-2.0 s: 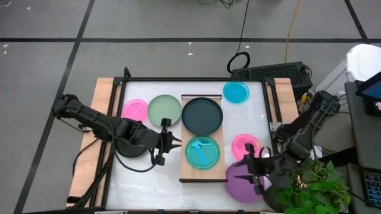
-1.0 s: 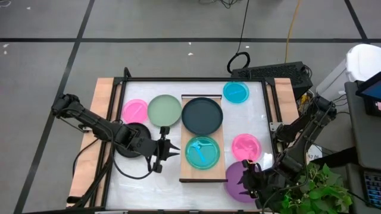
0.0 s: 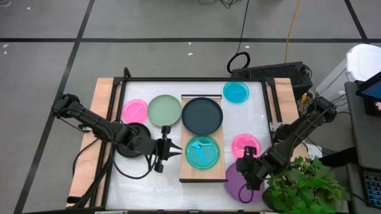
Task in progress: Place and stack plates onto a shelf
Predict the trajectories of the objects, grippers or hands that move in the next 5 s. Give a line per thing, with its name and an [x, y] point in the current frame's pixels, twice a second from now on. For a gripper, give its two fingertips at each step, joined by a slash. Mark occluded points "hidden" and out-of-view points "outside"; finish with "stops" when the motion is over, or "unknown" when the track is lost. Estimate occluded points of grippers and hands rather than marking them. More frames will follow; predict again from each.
purple plate: [245, 182] [245, 182] [245, 182] [246, 181] [246, 182] [247, 181] [246, 171] [238, 156] [219, 137] [207, 118] [202, 114]
translucent pink plate: [246, 148] [246, 148] [246, 148] [256, 150] stops
robot's right gripper: [242, 175]/[241, 168] [245, 169]/[246, 162] [247, 166]/[248, 160] [248, 165]/[248, 162] [248, 164]/[248, 163] [249, 162]/[249, 162] [255, 151]/[255, 151] [249, 137]/[249, 137] [230, 117]/[230, 117] [220, 101]/[220, 101] [213, 99]/[213, 99]

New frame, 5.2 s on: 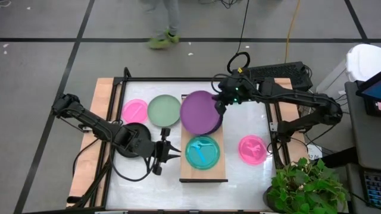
robot's left gripper: [181, 152]/[180, 156] [181, 152]/[180, 156] [181, 152]/[180, 156] [181, 152]/[180, 156] [180, 152]/[179, 155] [178, 153]/[177, 157] [168, 148]/[168, 151] [153, 123]/[155, 126] [139, 121]/[141, 123] [147, 118]/[149, 120] [145, 117]/[149, 120]
robot's right gripper: [212, 98]/[212, 98] [214, 98]/[214, 98] [214, 98]/[214, 98] [215, 97]/[215, 96] [212, 102]/[214, 99] [215, 128]/[216, 124] [221, 147]/[221, 142] [225, 154]/[225, 149] stops

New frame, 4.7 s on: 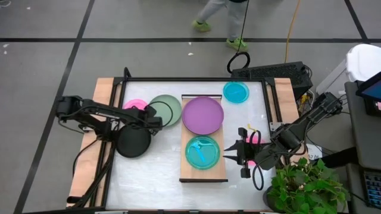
translucent pink plate: [135, 111] [135, 111] [135, 111] [135, 111] [135, 110] [136, 109] [141, 106] [147, 107] [164, 121] [182, 137] [195, 150]
robot's left gripper: [147, 118]/[149, 120] [144, 116]/[148, 120] [143, 115]/[147, 119] [143, 116]/[147, 119] [145, 116]/[146, 117] [143, 116]/[144, 116] [149, 115]/[149, 115] [152, 117]/[152, 118] [164, 134]/[164, 134] [174, 151]/[174, 151] [183, 163]/[183, 163]

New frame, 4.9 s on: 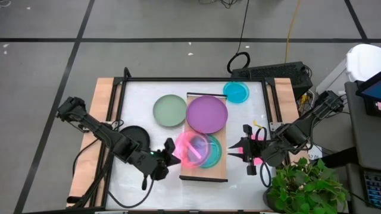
translucent pink plate: [193, 149] [203, 154] [204, 152] stops
robot's left gripper: [181, 161]/[180, 161] [190, 166]/[190, 166] [193, 162]/[192, 163] [194, 161]/[192, 165] [194, 162]/[192, 167] [186, 160]/[184, 165] [180, 158]/[178, 163] [192, 147]/[192, 152] [199, 139]/[200, 144] [203, 138]/[203, 144] [201, 133]/[202, 138]
robot's right gripper: [228, 153]/[228, 149] [228, 153]/[228, 148] [228, 153]/[228, 148] [228, 153]/[228, 149] [228, 153]/[228, 148] [233, 151]/[233, 147] [239, 156]/[240, 153] stops

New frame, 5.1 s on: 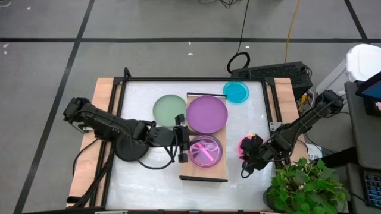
translucent pink plate: [253, 149] [253, 149] [253, 149] [253, 149] [253, 149] [253, 149] [253, 151] [252, 150] [249, 145] [244, 137] [237, 137]
robot's left gripper: [201, 134]/[201, 139] [195, 140]/[195, 146] [190, 142]/[190, 147] [187, 144]/[187, 149] [186, 142]/[187, 147] [187, 139]/[187, 145] [188, 139]/[188, 144] [188, 139]/[188, 144] [187, 141]/[187, 147] [183, 140]/[183, 145] [180, 133]/[180, 138]
robot's right gripper: [240, 157]/[241, 154] [239, 160]/[240, 157] [239, 159]/[240, 156] [240, 168]/[242, 165] [247, 162]/[249, 159] [246, 163]/[248, 160] [247, 162]/[247, 161] [246, 162]/[246, 162] [244, 154]/[244, 154] [239, 146]/[239, 146] [233, 146]/[233, 146]

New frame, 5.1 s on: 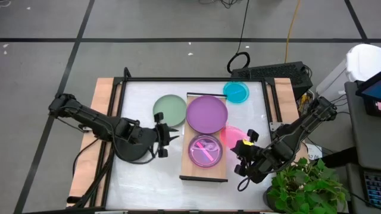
translucent pink plate: [235, 138] [230, 140] [219, 143] [210, 146] [205, 150] [205, 150] [205, 150] [205, 151] [205, 151] [205, 152] [204, 155]
robot's right gripper: [231, 148]/[231, 148] [225, 151]/[225, 151] [216, 154]/[216, 154] [206, 161]/[206, 161] [204, 166]/[204, 166] [205, 164]/[205, 162] [205, 170]/[205, 163] [217, 154]/[218, 151] [207, 153]/[207, 153] [208, 152]/[208, 152] [208, 158]/[208, 158]

